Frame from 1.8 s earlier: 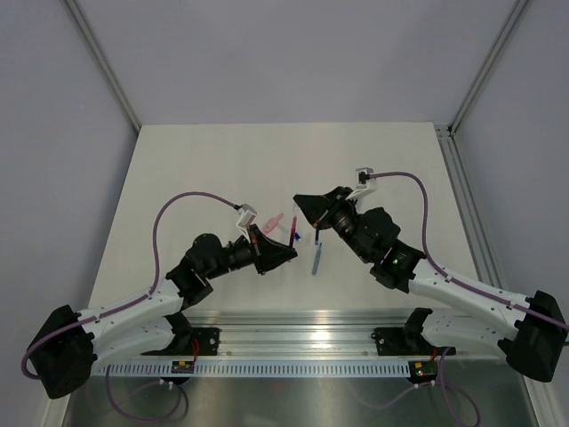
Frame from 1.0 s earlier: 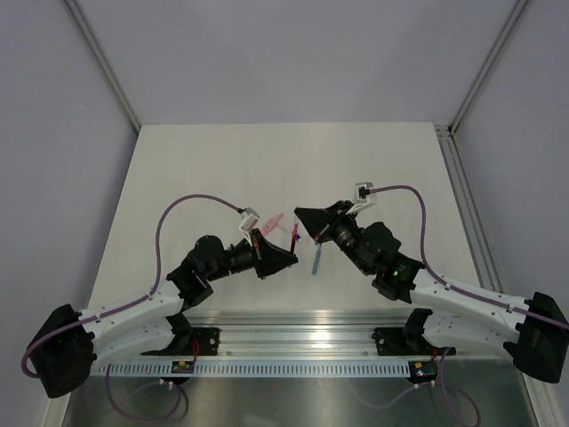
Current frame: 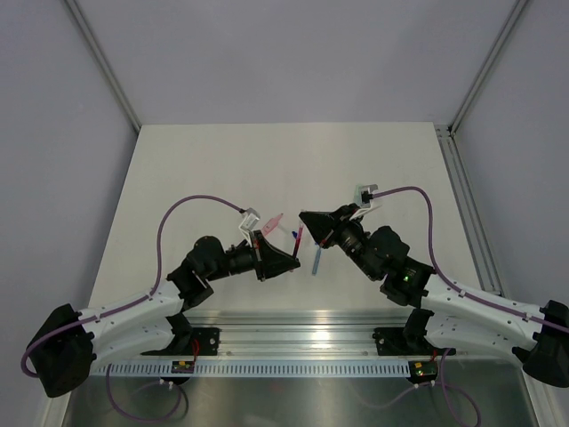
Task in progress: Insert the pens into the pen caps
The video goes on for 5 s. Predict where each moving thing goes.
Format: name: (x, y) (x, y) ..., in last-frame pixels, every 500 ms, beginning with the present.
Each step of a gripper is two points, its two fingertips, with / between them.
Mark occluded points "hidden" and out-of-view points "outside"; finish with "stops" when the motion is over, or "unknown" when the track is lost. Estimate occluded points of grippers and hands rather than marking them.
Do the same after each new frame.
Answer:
red pen: (297, 247) (303, 248) (304, 246) (302, 245) (301, 245) (301, 248) (301, 252) (301, 260) (294, 264) (291, 263) (292, 259)
clear pen cap: (301, 219) (305, 219) (307, 216) (304, 213) (302, 214) (303, 221) (304, 227) (305, 235) (296, 239) (294, 236) (292, 231)
robot's left gripper: (299, 260)/(299, 260) (307, 261)/(307, 261) (308, 259)/(308, 259) (307, 259)/(307, 259) (306, 258)/(306, 258) (305, 261)/(305, 261) (304, 264)/(304, 264) (303, 272)/(303, 272) (297, 275)/(297, 275) (294, 273)/(294, 274) (297, 265)/(297, 265)
robot's right gripper: (302, 213)/(303, 213) (306, 213)/(307, 213) (307, 210)/(308, 209) (305, 205)/(306, 205) (304, 208)/(305, 208) (303, 216)/(304, 215) (305, 221)/(306, 221) (306, 233)/(306, 233) (296, 239)/(297, 239) (290, 239)/(291, 239) (289, 229)/(290, 229)

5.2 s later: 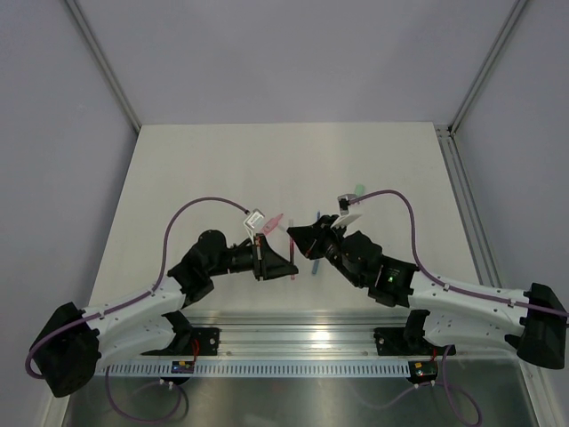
red pen: (293, 257) (310, 244) (332, 219) (340, 208) (345, 209) stops
clear pen cap: (292, 230) (311, 218) (330, 203) hidden hidden (347, 192) (347, 192) (347, 192) hidden hidden hidden
robot's left gripper: (297, 266)/(297, 266) (295, 249)/(299, 253) (274, 244)/(281, 248) (267, 247)/(275, 251) (268, 248)/(276, 252) (267, 248)/(276, 252) (259, 242)/(268, 245) (245, 239)/(255, 241) (243, 240)/(253, 242) (245, 243)/(255, 244) (255, 243)/(268, 247)
robot's right gripper: (290, 230)/(291, 230) (310, 217)/(311, 217) (335, 193)/(337, 193) (345, 191)/(346, 191) (344, 193)/(348, 194) (341, 184)/(350, 185) (320, 206)/(329, 206) (298, 230)/(305, 229) (314, 219)/(321, 219) (319, 218)/(320, 218) (321, 208)/(321, 208)

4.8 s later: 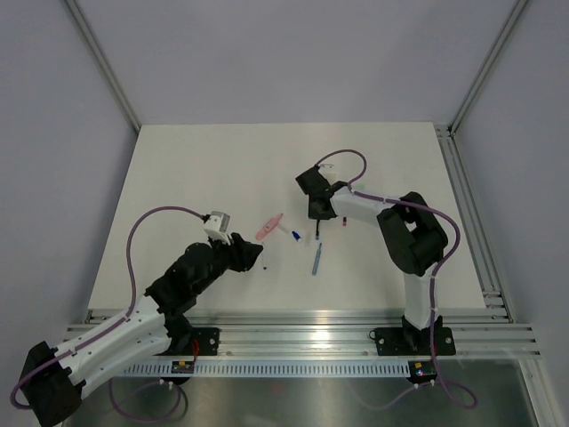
dark blue pen: (318, 223) (295, 229) (284, 240) (278, 244) (275, 243) (270, 240) stops
robot's left gripper: (252, 243)/(261, 245) (265, 245)/(282, 254) (273, 248)/(284, 254) (278, 250)/(283, 254) (280, 252)/(280, 252) (272, 247)/(272, 247) stops
robot's right gripper: (320, 215)/(320, 215) (298, 217)/(298, 217) (285, 228)/(285, 228) (279, 231)/(279, 231) (277, 233)/(281, 232) (304, 231)/(306, 231) (311, 235)/(315, 235) (309, 237)/(312, 237) (311, 235)/(314, 235) (314, 232)/(317, 231) (311, 226)/(312, 226)

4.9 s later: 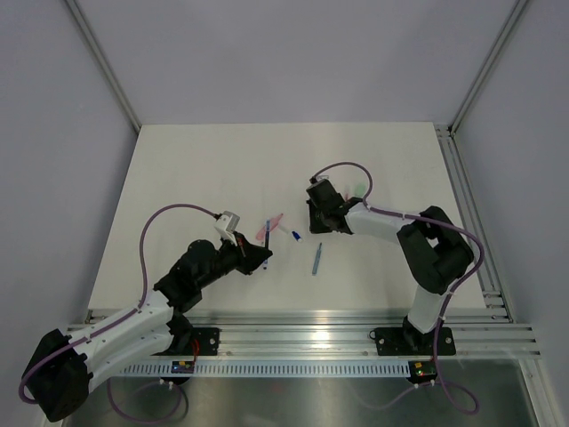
dark blue pen: (267, 241) (276, 239) (285, 238) (290, 237) (290, 238) (290, 238) (290, 238) (290, 239) (289, 244) (288, 250) (289, 251)
clear pen cap: hidden hidden hidden (303, 199) (295, 202) (293, 204) (293, 208) (292, 212) (292, 218) (293, 225) (293, 226)
robot's left gripper: (270, 250)/(271, 250) (273, 251)/(273, 251) (283, 255)/(283, 255) (295, 247)/(295, 247) (294, 249)/(294, 249) (294, 249)/(294, 249) (293, 248)/(294, 248) (293, 249)/(294, 249) (292, 254)/(292, 254) (290, 259)/(291, 259) (291, 259)/(291, 259)
robot's right gripper: (313, 228)/(314, 228) (303, 219)/(304, 219) (305, 204)/(306, 204) (302, 198)/(302, 198) (295, 200)/(296, 199) (293, 202)/(294, 201) (292, 204)/(293, 204) (292, 210)/(293, 210) (291, 218)/(292, 217) (291, 225)/(292, 224) (291, 226)/(292, 226)

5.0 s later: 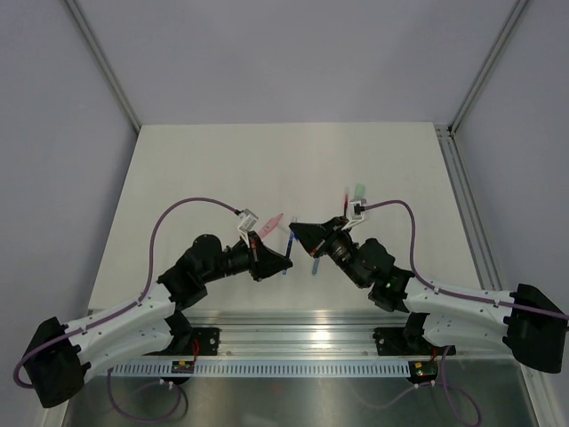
dark blue pen: (289, 251) (289, 250) (321, 204) (332, 213) (335, 216) (335, 216) hidden hidden (335, 216) stops
clear pen cap: (293, 226) (293, 223) (326, 182) hidden hidden (336, 198) hidden hidden (336, 198) stops
thin white marker pen: hidden hidden hidden hidden hidden hidden (264, 255) (264, 255) (264, 255) (268, 252) (282, 253)
robot's left gripper: (291, 259)/(291, 259) (290, 255)/(292, 256) (274, 242)/(284, 249) (271, 242)/(283, 250) (271, 244)/(284, 251) (269, 242)/(283, 249) (255, 235)/(270, 240) (230, 231)/(245, 232) (215, 231)/(230, 230) (215, 231)/(230, 230) (232, 234)/(244, 234)
robot's right gripper: (291, 226)/(292, 226) (292, 222)/(293, 222) (326, 180)/(327, 180) (333, 193)/(335, 194) (335, 198)/(336, 198) (333, 196)/(340, 196) (319, 201)/(326, 201) (276, 241)/(282, 240) (260, 248)/(265, 246) (265, 251)/(268, 250) (282, 253)/(282, 253)

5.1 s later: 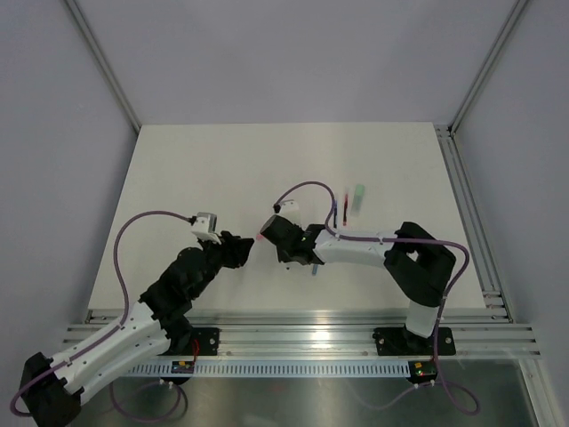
thin white marker pen: (286, 254) (283, 240) (275, 233) (271, 236) (266, 235) (261, 233) stops
robot's left gripper: (241, 237)/(252, 238) (273, 247)/(280, 251) (275, 243)/(281, 246) (277, 245)/(277, 245) (272, 242)/(272, 242) (266, 240)/(266, 240) stops
robot's right gripper: (286, 251)/(286, 251) (284, 226)/(284, 226) (275, 228)/(275, 228) (271, 232)/(271, 232) (275, 237)/(283, 236) (293, 244)/(293, 244) (295, 241)/(295, 241) (303, 234)/(306, 235) (299, 230)/(306, 231) stops

